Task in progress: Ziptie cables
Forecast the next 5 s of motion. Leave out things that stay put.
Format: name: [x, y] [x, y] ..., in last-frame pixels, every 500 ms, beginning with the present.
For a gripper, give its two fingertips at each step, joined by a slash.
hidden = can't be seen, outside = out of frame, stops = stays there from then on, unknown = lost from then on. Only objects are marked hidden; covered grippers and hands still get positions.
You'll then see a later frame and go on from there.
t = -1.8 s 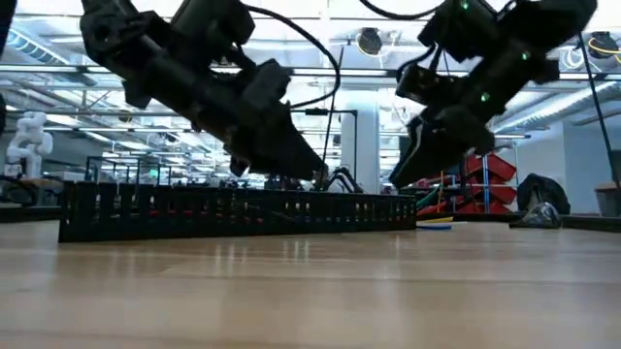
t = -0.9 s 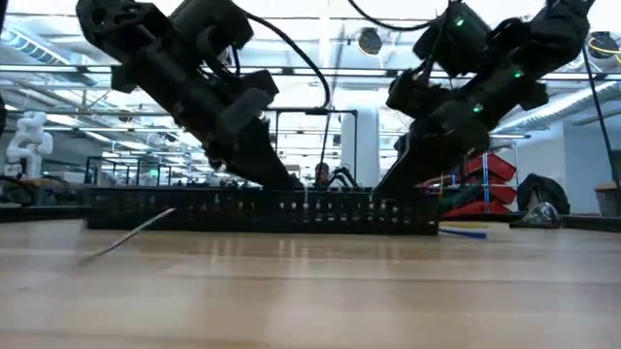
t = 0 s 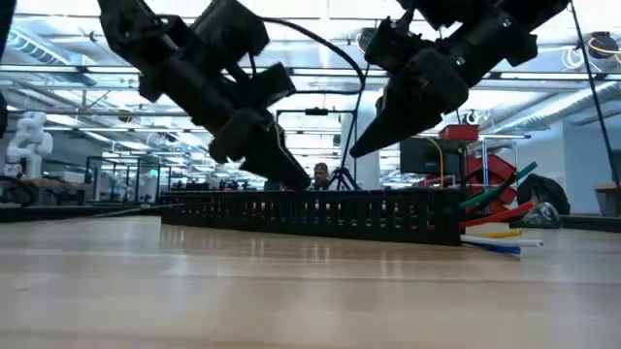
black slotted cable duct: [310, 214] [312, 214] [305, 214] [298, 213] [293, 212] stops
bundle of coloured cables: [357, 216] [359, 216] [352, 216] [344, 215] [340, 215] [339, 215] [338, 216] [340, 216] stops
black zip tie: [356, 109] [356, 109] [349, 108] [341, 107] [341, 106] [340, 107] [326, 112] [321, 114] stops
black zip tie: [103, 215] [107, 220] [131, 225] [155, 230] [169, 232] [166, 236] [161, 247] [148, 254] [145, 254] [142, 253] [136, 251]
left gripper: [311, 182]/[306, 189] [329, 192]/[317, 202] [335, 193]/[324, 201] [341, 193]/[330, 201] stops
right gripper: [348, 152]/[354, 158] [347, 153]/[353, 159] [345, 164]/[351, 170] [342, 176]/[349, 181] [337, 183]/[343, 189] [333, 185]/[338, 191] [334, 187]/[340, 193] [333, 188]/[340, 194] [331, 188]/[338, 194] [332, 189]/[340, 196] [337, 192]/[346, 198]

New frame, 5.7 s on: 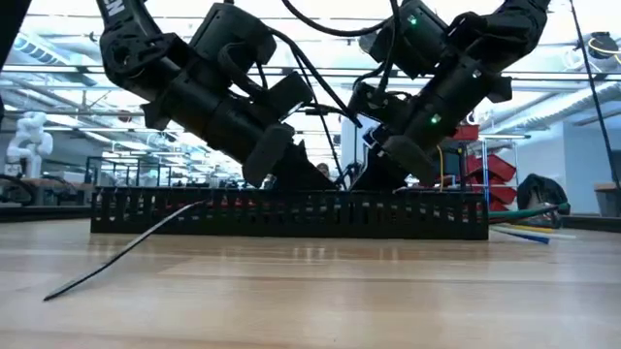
black slotted cable duct: [289, 213] [289, 213] [288, 213] [286, 213] [277, 213] [271, 213] [271, 213] [271, 213] [271, 213] [271, 213] [264, 213]
bundle of coloured cables: [347, 217] [349, 217] [350, 217] [350, 217] [344, 217] [340, 217] [340, 217] [340, 217] [340, 217] [335, 216] [331, 217]
black zip tie: [322, 121] [324, 125] [326, 128] [329, 130] [336, 125] [344, 120] [350, 112] [350, 100] [348, 100] [322, 99] [331, 101]
black zip tie: [129, 248] [120, 253] [112, 258] [105, 263] [103, 271] [104, 275] [110, 270] [110, 270] [110, 270] [103, 268] [90, 266]
left gripper: [343, 194]/[330, 202] [343, 194]/[330, 202] [344, 193]/[331, 202] [343, 193]/[330, 202] [336, 194]/[325, 202] [331, 194]/[321, 202] [331, 194]/[321, 202] [331, 194]/[321, 202] [331, 194]/[321, 202] [331, 194]/[321, 202] [326, 179]/[319, 185]
right gripper: [344, 196]/[355, 201] [346, 194]/[355, 199] [347, 193]/[356, 197] [347, 189]/[355, 192] [344, 174]/[352, 176] [345, 160]/[352, 163] [351, 156]/[360, 164] [341, 178]/[353, 188] [330, 179]/[339, 181] [324, 191]/[332, 194] [342, 171]/[349, 181]

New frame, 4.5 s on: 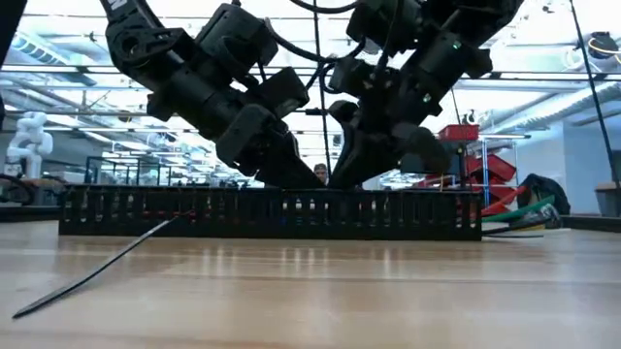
black zip tie: [322, 99] [331, 101] [337, 104] [334, 112] stops
black zip tie: [103, 268] [90, 266] [80, 265] stops
long black duct cover: hidden hidden hidden hidden hidden hidden [344, 185] [351, 161] hidden hidden hidden
left gripper: [331, 194]/[321, 202] [326, 179]/[319, 185] [309, 159]/[304, 164] [254, 130]/[249, 135] [244, 144]/[239, 148] [241, 149]/[236, 152] [239, 143]/[235, 146] [249, 140]/[245, 143] [268, 161]/[263, 165] [276, 170]/[271, 174] [281, 169]/[275, 173]
right gripper: [324, 191]/[332, 194] [342, 171]/[349, 181] [357, 159]/[362, 173] [362, 184]/[369, 188] [381, 202]/[397, 207] [379, 198]/[392, 202] [388, 165]/[398, 170] [399, 146]/[412, 153] [401, 185]/[415, 190] [395, 204]/[412, 209] [396, 199]/[410, 203]

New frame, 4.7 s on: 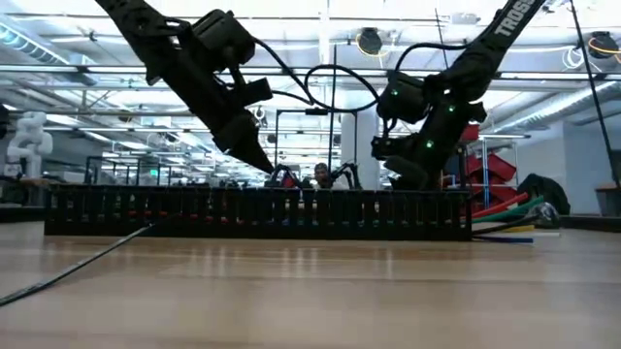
left gripper: [276, 170]/[271, 174] [285, 169]/[278, 172] [290, 183]/[277, 187] [287, 195]/[272, 200] [289, 181]/[280, 186] [299, 169]/[292, 174] [296, 176]/[290, 178] [295, 178]/[288, 182] [287, 197]/[277, 200] [287, 210]/[270, 213] [319, 174]/[305, 178]
right gripper: [390, 207]/[409, 211] [400, 193]/[411, 197] [402, 181]/[409, 186] [400, 175]/[406, 181] [399, 188]/[411, 193] [405, 205]/[425, 209] [412, 207]/[435, 212] [407, 205]/[428, 211] [399, 203]/[416, 209] [398, 201]/[415, 208] [410, 162]/[424, 168]

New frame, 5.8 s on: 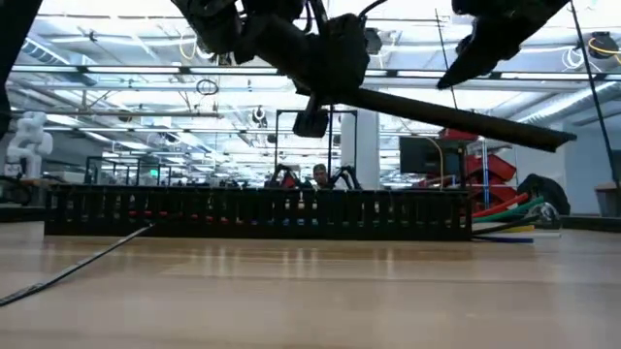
black slotted cable duct: [259, 213] [259, 213] [259, 213] [259, 213] [259, 213] [259, 213] [259, 213] [241, 210] [201, 209] [201, 209] [195, 209]
bundle of coloured cables: [328, 217] [328, 217] [328, 217] [328, 217] [328, 217] [328, 217] [328, 217] [293, 215] [250, 214] [250, 214] [244, 214]
black zip tie: [331, 109] [331, 109] [331, 109] [331, 110] [332, 116] [332, 116] [332, 116] [307, 128] [276, 136] [276, 136] [268, 136]
black zip tie: [80, 265] [80, 265] [80, 265] [80, 265] [80, 265] [80, 265] [80, 265] [85, 246] [117, 241] [117, 241] [108, 242]
long black duct cover: [446, 116] [450, 116] [452, 115] [450, 115] [458, 129] [485, 142] [490, 145] [490, 145] [482, 142] [453, 164] [435, 182]
left gripper: [380, 96]/[375, 106] [380, 93]/[375, 104] [380, 91]/[375, 102] [359, 96]/[349, 106] [273, 123]/[251, 129] [273, 158]/[263, 163] [273, 211]/[257, 212] [242, 222]/[227, 223] [205, 175]/[197, 179] [251, 117]/[245, 123] [263, 129]/[257, 135]
right gripper: [436, 85]/[441, 89] [406, 105]/[418, 102] [382, 119]/[399, 112] [390, 118]/[399, 117] [422, 128]/[420, 141] [446, 151]/[452, 159] [451, 157]/[461, 164] [451, 157]/[461, 165] [439, 153]/[449, 160] [420, 178]/[435, 181] [407, 193]/[425, 200]

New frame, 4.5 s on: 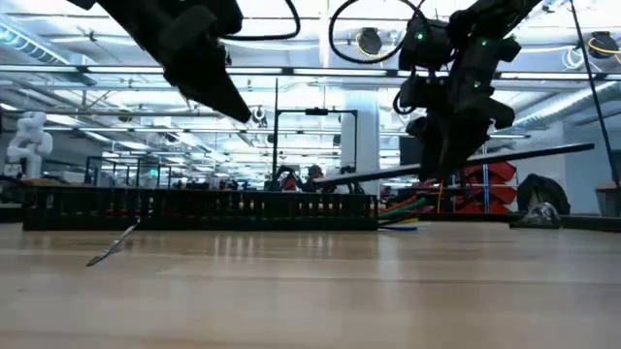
black slotted cable duct: [201, 209] [195, 209] [192, 209] [190, 209] [190, 209] [177, 210] [171, 210] stops
bundle of coloured cables: [250, 214] [244, 214] [242, 214] [240, 214] [240, 214] [229, 215] [223, 215] stops
black zip tie: [276, 136] [268, 136] [267, 136] [265, 136] [278, 135] [265, 133] [254, 126] [250, 118] [253, 120] [251, 125] [250, 126]
black zip tie: [117, 241] [108, 242] [105, 241] [103, 240] [103, 240] [44, 240] [31, 231] stops
long black duct cover: [453, 164] [435, 182] [428, 194] [433, 197] [425, 174] [434, 174] [447, 173] [453, 174] [453, 174] [454, 173] [443, 172]
left gripper: [251, 117]/[245, 123] [263, 129]/[257, 135] [286, 128]/[280, 134] [298, 162]/[293, 166] [281, 201]/[270, 204] [265, 198]/[251, 201] [282, 153]/[278, 158] [289, 174]/[280, 179] [298, 184]/[289, 190] [289, 207]/[275, 211] [287, 211]/[272, 215]
right gripper: [420, 178]/[435, 181] [407, 193]/[425, 200] [407, 202]/[424, 209] [407, 204]/[424, 211] [400, 184]/[419, 189] [406, 186]/[426, 190] [414, 187]/[434, 190] [423, 192]/[446, 194] [423, 192]/[446, 194] [421, 190]/[442, 192] [411, 187]/[432, 188]

